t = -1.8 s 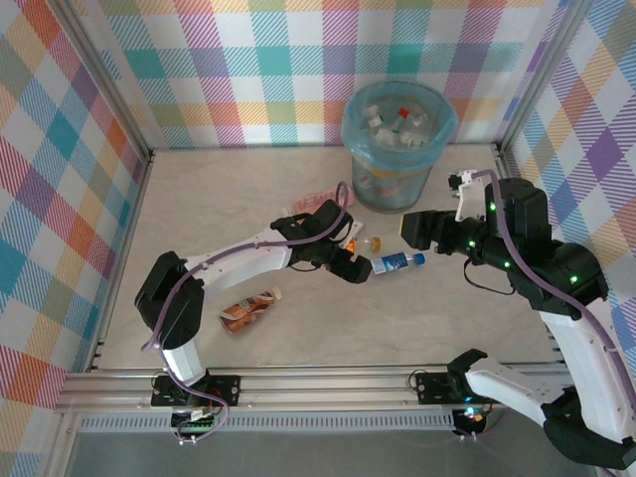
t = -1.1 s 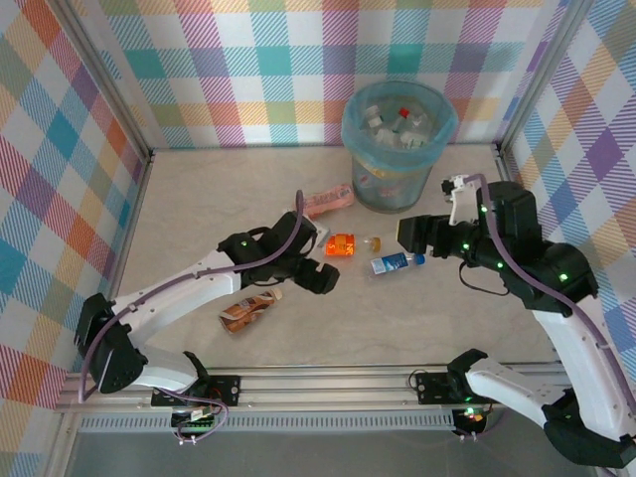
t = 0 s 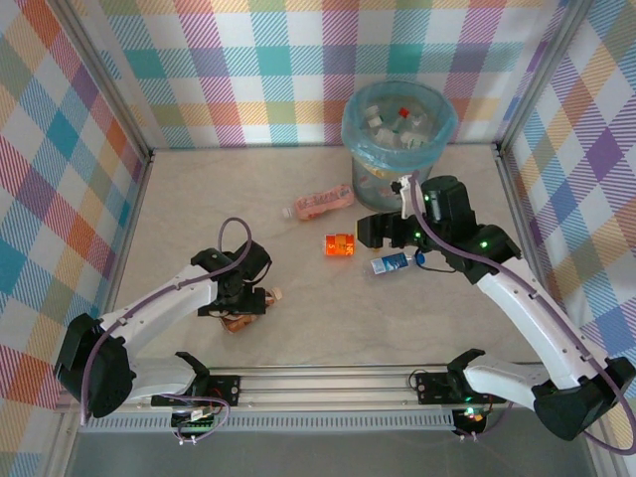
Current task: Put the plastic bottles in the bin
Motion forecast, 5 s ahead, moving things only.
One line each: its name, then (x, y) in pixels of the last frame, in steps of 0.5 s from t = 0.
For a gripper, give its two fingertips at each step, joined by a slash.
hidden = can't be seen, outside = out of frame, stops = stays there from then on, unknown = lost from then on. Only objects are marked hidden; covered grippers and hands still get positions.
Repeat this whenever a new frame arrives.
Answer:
brown-label coffee bottle: (248, 310) (244, 314) (252, 311) (253, 299) (248, 255) (255, 221) (273, 209) (279, 207) (302, 180) (355, 138) (396, 129)
robot's left gripper: (214, 308)/(252, 307) (221, 315)/(258, 315) (235, 321)/(268, 323) (241, 315)/(264, 314) (237, 277)/(259, 275) (249, 240)/(269, 247) (272, 231)/(291, 242) (261, 227)/(288, 242) (232, 220)/(269, 236) (238, 219)/(277, 231) (275, 213)/(312, 225)
robot's right gripper: (357, 226)/(385, 221) (355, 231)/(382, 225) (352, 236)/(379, 230) (338, 226)/(363, 220) (316, 198)/(335, 192) (291, 169)/(300, 164) (281, 173)/(282, 166) (278, 173)/(279, 170) (302, 130)/(308, 125) (359, 86)/(371, 81) (387, 86)/(399, 80)

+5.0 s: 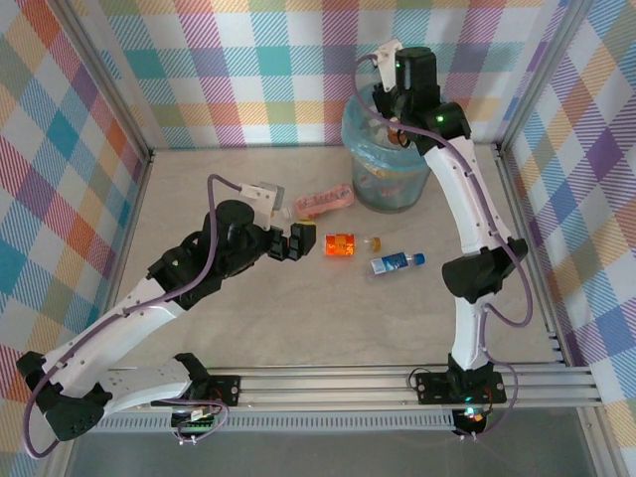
brown-label coffee bottle: (396, 129) hidden hidden hidden hidden (405, 142) hidden hidden hidden (404, 142) (404, 142)
robot's left gripper: (275, 213)/(312, 225) (267, 214)/(304, 222) (259, 215)/(297, 223) (257, 219)/(295, 226) (256, 222)/(294, 229) (256, 222)/(295, 229) (260, 223)/(299, 229) (274, 222)/(312, 229) (318, 212)/(345, 232) (329, 234)/(347, 253) (332, 246)/(344, 258)
robot's right gripper: (386, 85)/(398, 80) (384, 87)/(402, 77) (370, 106)/(394, 89) (374, 119)/(396, 107) (382, 129)/(404, 122) (364, 110)/(396, 106) (382, 132)/(397, 131) (365, 135)/(383, 136) (372, 144)/(394, 142) (383, 161)/(412, 154) (382, 165)/(412, 158)

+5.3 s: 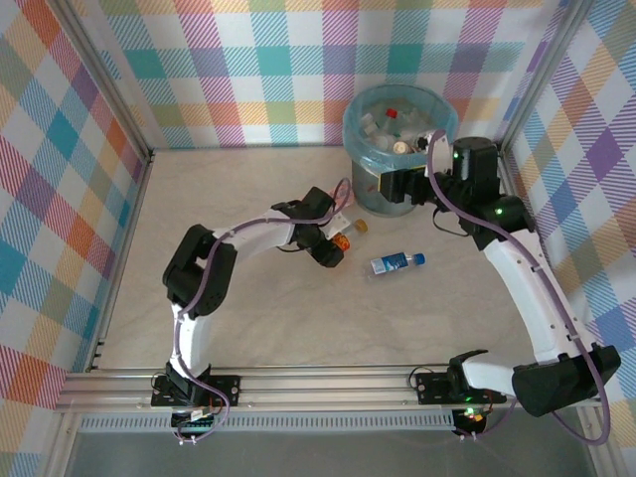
orange-label juice bottle: (343, 238) (325, 221) (315, 199) (313, 201) (307, 202) (301, 201) (329, 166) (377, 113) hidden hidden hidden
robot's left gripper: (325, 247)/(337, 259) (308, 233)/(323, 244) (303, 215)/(319, 226) (308, 214)/(321, 228) (303, 214)/(316, 229) (292, 209)/(309, 227) (271, 197)/(302, 224) (263, 194)/(295, 221) (262, 200)/(294, 224) (259, 204)/(293, 227) (262, 206)/(295, 228)
robot's right gripper: (383, 176)/(411, 171) (379, 181)/(405, 176) (343, 188)/(359, 177) (324, 176)/(336, 164) (307, 178)/(312, 167) (306, 172)/(308, 164) (322, 141)/(329, 131) (377, 80)/(393, 73) (385, 76)/(401, 68) (386, 93)/(400, 85) (376, 101)/(394, 90)

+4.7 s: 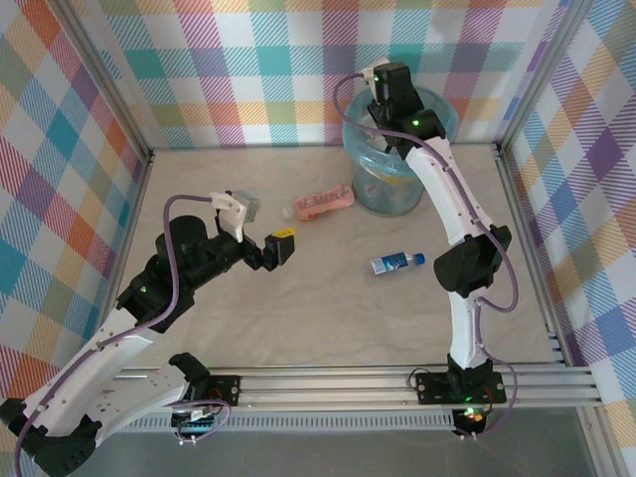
robot's left gripper: (261, 205)/(294, 228) (262, 206)/(295, 228) (262, 206)/(295, 228) (262, 209)/(295, 231) (262, 209)/(295, 230) (260, 211)/(294, 232) (259, 211)/(293, 231) (259, 210)/(293, 231) (253, 213)/(288, 233) (284, 219)/(315, 235) (333, 239)/(358, 258)
robot's right gripper: (389, 99)/(403, 91) (369, 101)/(392, 86) (364, 103)/(389, 89) (375, 115)/(398, 105) (374, 122)/(397, 115) (377, 119)/(401, 117) (376, 115)/(402, 114) (373, 103)/(410, 104) (367, 91)/(407, 91) (385, 133)/(426, 131) (418, 179)/(462, 176)

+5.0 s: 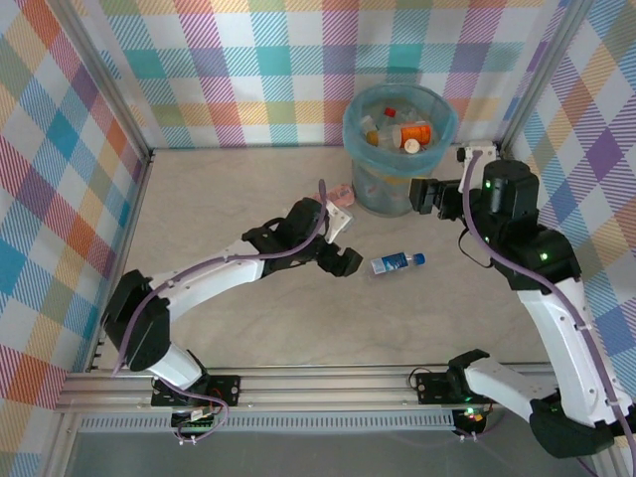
blue-label water bottle: (394, 263) (394, 263) (394, 263) (389, 263) (362, 240) (337, 220) (322, 214) (307, 208) (301, 202) (302, 196) (301, 191)
robot's left gripper: (333, 239)/(358, 258) (359, 245)/(381, 266) (374, 260)/(391, 280) (377, 266)/(386, 280) (348, 245)/(359, 261) (299, 220)/(316, 234) (281, 218)/(300, 228) (285, 219)/(303, 231) (289, 204)/(306, 218) (293, 204)/(310, 218) (289, 199)/(311, 217)
robot's right gripper: (418, 179)/(462, 176) (421, 181)/(466, 176) (416, 182)/(461, 176) (413, 181)/(457, 175) (397, 163)/(436, 157) (347, 154)/(377, 143) (335, 153)/(363, 141) (312, 160)/(333, 140) (312, 146)/(332, 126) (304, 159)/(311, 147) (298, 155)/(300, 151)

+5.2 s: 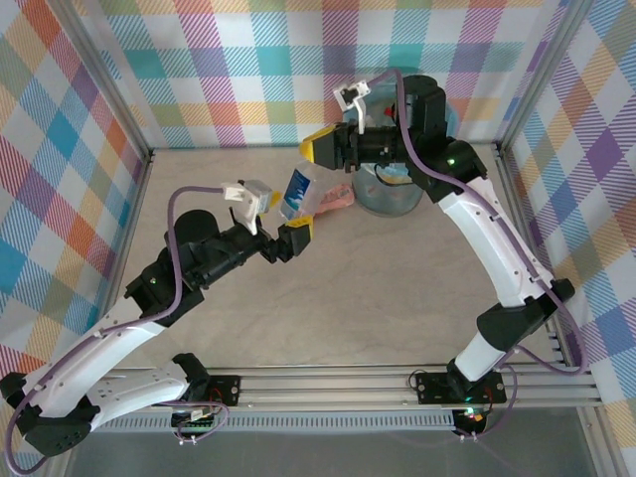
blue-label water bottle: (301, 189) (331, 131) hidden (399, 103) (401, 108) (399, 113) hidden (401, 120) stops
robot's left gripper: (280, 195)/(310, 216) (256, 193)/(291, 215) (249, 202)/(285, 223) (251, 208)/(286, 229) (246, 209)/(282, 229) (237, 210)/(277, 224) (232, 214)/(271, 219) (264, 216)/(295, 223) (279, 209)/(304, 219) (282, 217)/(304, 226) (286, 221)/(305, 228)
robot's right gripper: (301, 149)/(305, 144) (335, 92)/(344, 88) (357, 63)/(368, 57) (376, 69)/(385, 62) (376, 88)/(397, 69) (358, 101)/(382, 84) (332, 146)/(358, 127) (332, 192)/(352, 165) stops

